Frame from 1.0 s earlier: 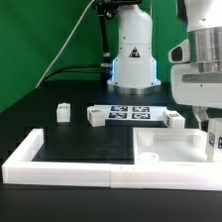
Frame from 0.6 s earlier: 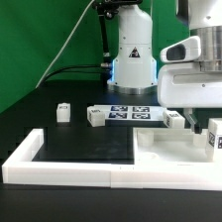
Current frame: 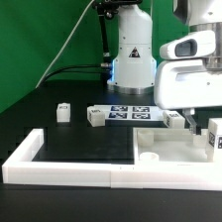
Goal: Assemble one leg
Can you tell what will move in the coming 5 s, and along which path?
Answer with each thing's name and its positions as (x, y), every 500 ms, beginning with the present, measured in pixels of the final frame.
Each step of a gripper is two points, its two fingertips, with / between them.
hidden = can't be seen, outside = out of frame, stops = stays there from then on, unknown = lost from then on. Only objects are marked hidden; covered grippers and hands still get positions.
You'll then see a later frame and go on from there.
gripper: (200, 134)/outside (210, 133)/outside (208, 132)/outside (211, 131)/(220, 135) (209, 130)/outside (196, 131)/outside (200, 132)/outside (208, 132)/outside (208, 132)/outside (213, 130)/outside (219, 129)/outside

